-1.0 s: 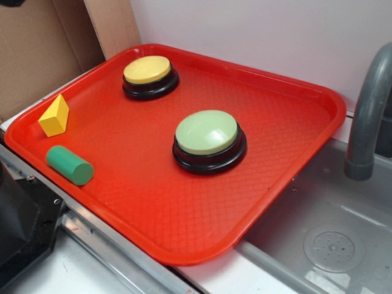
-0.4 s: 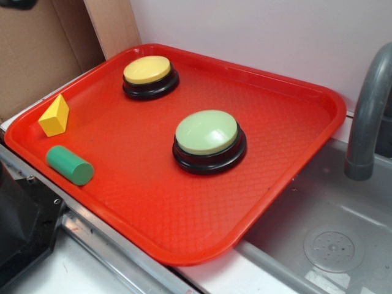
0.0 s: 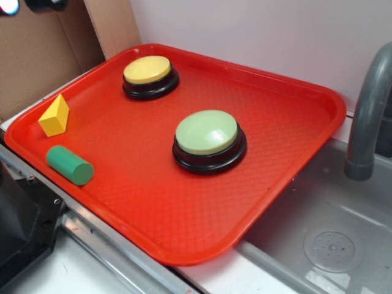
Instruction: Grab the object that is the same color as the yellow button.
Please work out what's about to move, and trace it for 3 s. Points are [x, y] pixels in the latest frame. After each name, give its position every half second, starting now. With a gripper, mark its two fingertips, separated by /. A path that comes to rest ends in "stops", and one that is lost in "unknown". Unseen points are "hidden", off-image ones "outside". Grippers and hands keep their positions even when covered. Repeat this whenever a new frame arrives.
yellow triangular block: [55, 116] [55, 116] [55, 116] [55, 116] [55, 118] [58, 100] [68, 74]
robot's right gripper: [16, 17]/[57, 13] [20, 57]/[62, 50] [19, 87]/[62, 84] [32, 114]/[73, 112] [50, 121]/[78, 119] [58, 122]/[81, 121] [74, 75]/[97, 76]

